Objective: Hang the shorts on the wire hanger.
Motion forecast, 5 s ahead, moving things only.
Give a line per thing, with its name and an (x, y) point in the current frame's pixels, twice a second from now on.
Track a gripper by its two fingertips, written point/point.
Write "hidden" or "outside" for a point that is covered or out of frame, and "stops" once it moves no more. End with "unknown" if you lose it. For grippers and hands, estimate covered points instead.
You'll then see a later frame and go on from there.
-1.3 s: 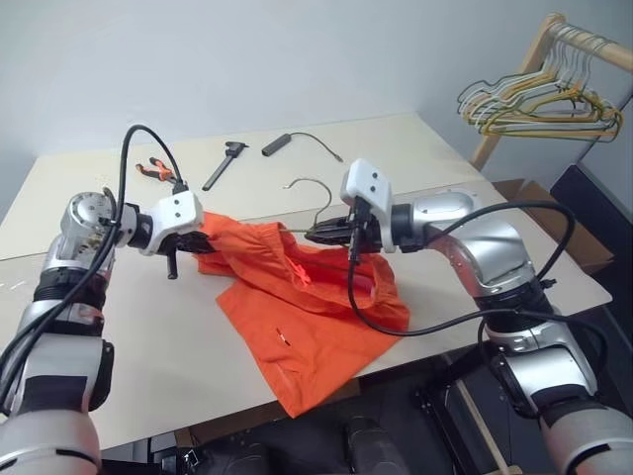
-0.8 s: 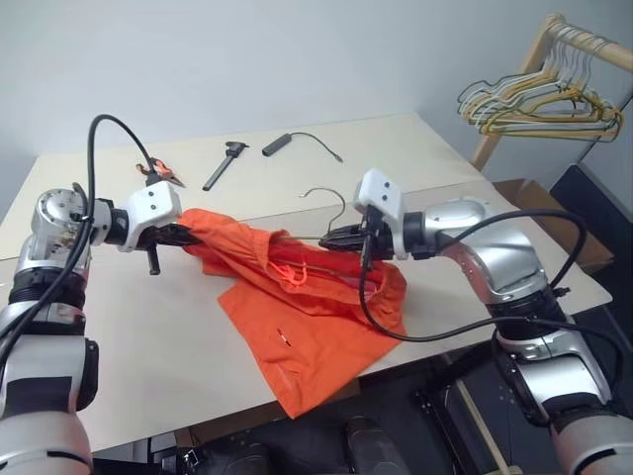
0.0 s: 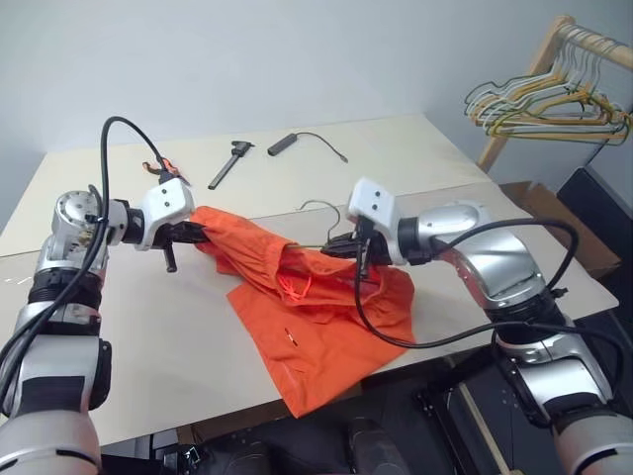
orange shorts: (312, 300) (316, 295) (325, 289) (325, 289) (322, 289) (316, 286) (315, 283) (351, 282) (433, 275) (544, 240) (572, 262)
olive wire hanger: (323, 256) (330, 232) (334, 212) (330, 214) (331, 223) (329, 226) (327, 216) (406, 202) (524, 200) (625, 151) hidden
left gripper: (208, 228)/(212, 240) (210, 218)/(215, 247) (242, 194)/(244, 233) (273, 231)/(280, 238) (272, 230)/(279, 238) (269, 229)/(275, 237) (267, 225)/(273, 232) (281, 137)/(291, 176) (313, 83)/(340, 115) (329, 71)/(363, 100) (341, 62)/(377, 91)
right gripper: (323, 244)/(319, 251) (330, 222)/(326, 229) (332, 203)/(329, 209) (332, 199)/(327, 208) (360, 196)/(351, 222) (401, 238)/(395, 277) (386, 243)/(384, 255) (431, 276)/(427, 283) (510, 288)/(506, 294) (601, 243)/(597, 249) outside

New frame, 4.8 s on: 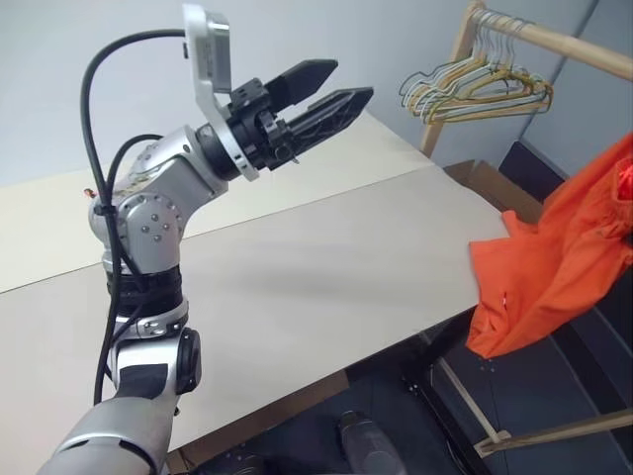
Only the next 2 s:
orange shorts: (570, 255) (576, 273) (576, 290) (552, 302) (556, 374)
left gripper: (338, 62)/(374, 89) (344, 61)/(382, 95) (338, 67)/(375, 101) (300, 96)/(338, 134) (247, 199)/(279, 241)
right gripper: outside outside outside (542, 126)/(509, 161) (434, 175)/(405, 212)

